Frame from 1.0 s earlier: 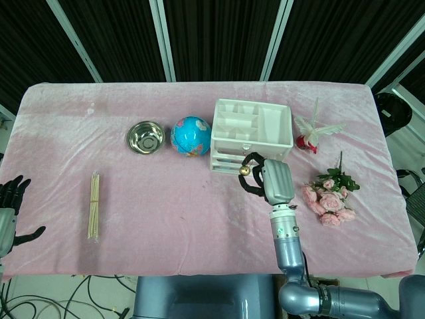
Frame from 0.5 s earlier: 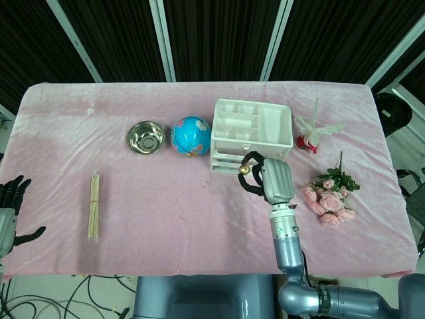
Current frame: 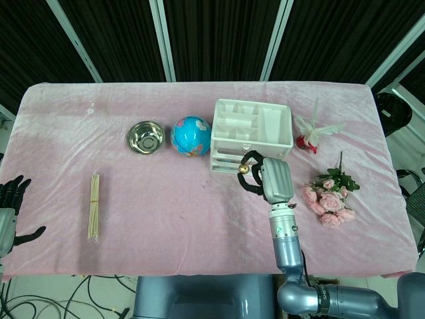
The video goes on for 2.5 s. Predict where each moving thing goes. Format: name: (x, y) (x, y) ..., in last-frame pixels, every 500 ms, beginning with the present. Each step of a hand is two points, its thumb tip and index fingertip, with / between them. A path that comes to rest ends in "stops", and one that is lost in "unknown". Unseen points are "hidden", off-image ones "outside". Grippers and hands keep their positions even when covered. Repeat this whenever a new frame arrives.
right robot hand: (239, 173)/(242, 163) (241, 172)/(245, 162) (237, 178)/(240, 167) (234, 187)/(243, 148) (241, 197)/(253, 150) (296, 220)/(305, 172)

